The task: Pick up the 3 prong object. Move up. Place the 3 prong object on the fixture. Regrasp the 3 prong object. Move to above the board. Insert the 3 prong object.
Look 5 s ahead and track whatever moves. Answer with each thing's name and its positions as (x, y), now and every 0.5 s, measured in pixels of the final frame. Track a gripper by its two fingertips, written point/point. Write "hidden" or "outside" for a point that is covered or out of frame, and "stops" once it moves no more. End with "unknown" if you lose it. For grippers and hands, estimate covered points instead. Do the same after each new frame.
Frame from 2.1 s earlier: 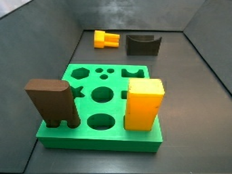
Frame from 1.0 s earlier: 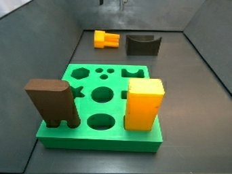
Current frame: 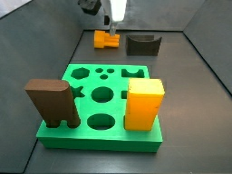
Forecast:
orange three-prong object: (106, 39) (106, 39) (106, 39) (106, 39) (106, 39) (106, 38) (107, 36) (108, 33) (108, 22) (107, 8) (108, 1)
gripper: (113, 36)/(108, 27) (109, 44)/(111, 35) (107, 47)/(111, 38) (109, 49)/(113, 40) (110, 50)/(114, 41) (112, 47)/(113, 43) (114, 45)/(115, 41) (114, 42)/(116, 38) (115, 30)/(116, 27) (115, 18)/(117, 15) (115, 2)/outside

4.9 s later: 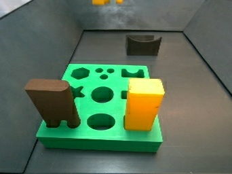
orange three-prong object: (107, 0) (114, 6) (126, 9) (133, 9) (140, 1) (144, 0) (144, 0) (144, 12) (145, 23) (145, 35) (145, 34)
gripper: (115, 5)/(117, 2) (124, 15)/(122, 11) (139, 18)/(133, 15) (143, 18)/(135, 16) (150, 3)/(140, 4) (151, 1)/(140, 3) (151, 2)/(140, 2) (148, 18)/(138, 18) (147, 34)/(137, 34) (147, 44)/(138, 44) (154, 39)/(134, 39)

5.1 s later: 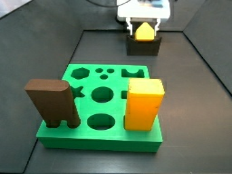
gripper: (155, 36)/(134, 36) (158, 20)/(136, 20) (163, 9)/(138, 7) (166, 2)/outside (165, 2)/outside (164, 0)/outside outside outside (158, 7)/(134, 5) (154, 24)/(132, 24) (153, 37)/(132, 38)

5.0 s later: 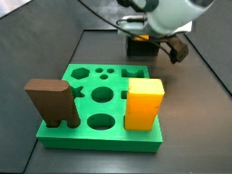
orange three-prong object: (145, 34) (148, 30) hidden hidden hidden hidden hidden hidden hidden (96, 12) (100, 30)
gripper: (153, 37)/(132, 38) (152, 33)/(143, 34) (163, 16)/(152, 16) outside outside outside outside outside outside (105, 9)/(89, 4) (107, 33)/(96, 27)

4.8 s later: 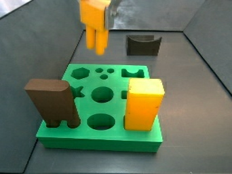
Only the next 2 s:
orange three-prong object: (96, 24) (105, 38) (110, 47) (104, 50) (99, 59)
green shape-sorting board: (101, 109) (101, 109) (101, 109) (100, 109) (95, 110)
brown two-prong block: (55, 103) (55, 103) (55, 103) (54, 103) (46, 104)
yellow rectangular block: (143, 104) (143, 104) (143, 104) (142, 104) (135, 105)
gripper: (105, 27)/(93, 21) (112, 39)/(104, 33) (114, 49)/(106, 43) (107, 53)/(101, 46) (105, 62)/(100, 54)

